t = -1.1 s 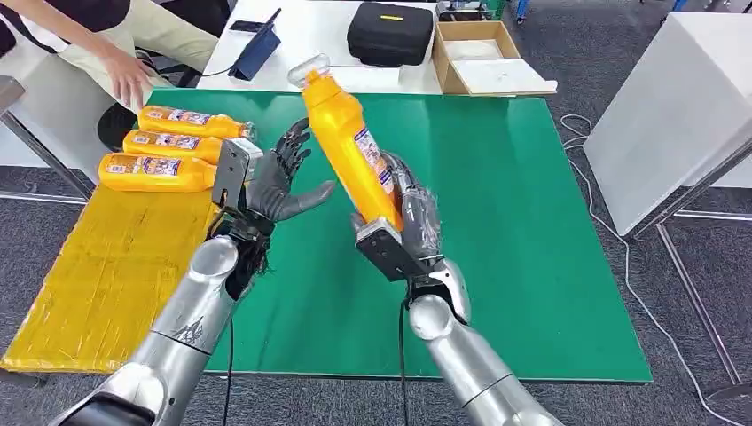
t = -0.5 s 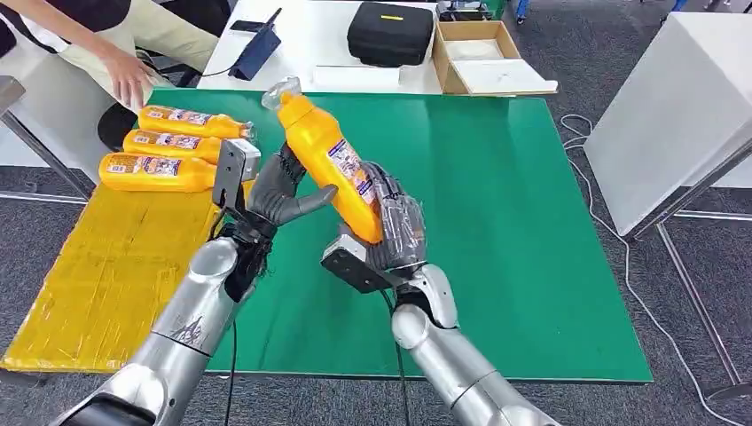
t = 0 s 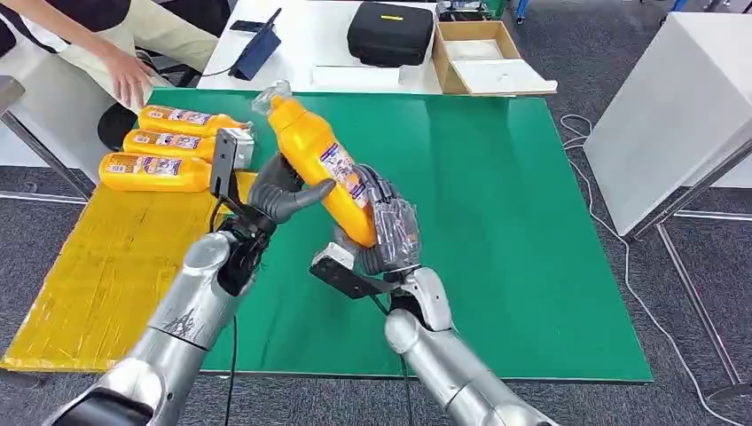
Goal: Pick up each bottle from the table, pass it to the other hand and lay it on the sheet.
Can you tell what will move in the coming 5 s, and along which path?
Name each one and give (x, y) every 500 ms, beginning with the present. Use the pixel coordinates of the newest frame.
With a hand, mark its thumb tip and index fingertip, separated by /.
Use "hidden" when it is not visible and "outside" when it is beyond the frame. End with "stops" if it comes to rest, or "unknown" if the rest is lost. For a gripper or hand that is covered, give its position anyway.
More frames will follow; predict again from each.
orange bottle: (321, 169) (314, 175) (314, 177) (306, 179) (298, 181) (292, 180) (288, 179) (274, 166) (233, 152) (203, 166) (192, 189)
left robot hand: (333, 182)/(307, 134) (336, 179)/(313, 131) (331, 180)/(318, 128) (323, 179)/(311, 128) (315, 178)/(304, 129) (308, 173)/(301, 130) (304, 171)/(300, 131) (286, 155)/(278, 115) (258, 143)/(232, 104) (246, 173)/(174, 140) (220, 198)/(200, 152)
right robot hand: (336, 228)/(355, 166) (333, 233)/(345, 169) (335, 232)/(345, 171) (326, 236)/(336, 174) (319, 239)/(328, 176) (313, 238)/(321, 175) (310, 238)/(317, 175) (314, 240)/(346, 166) (373, 222)/(445, 143) (461, 211)/(565, 140) (474, 215)/(575, 149)

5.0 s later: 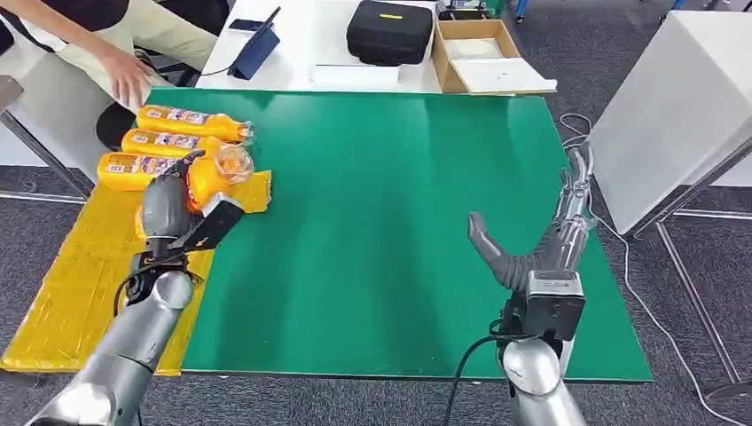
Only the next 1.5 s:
orange bottle: (192, 189) (141, 232) (137, 241) (134, 247)
left robot hand: (220, 198)/(200, 152) (180, 244)/(172, 200) (175, 257)/(177, 213) (172, 265)/(180, 221)

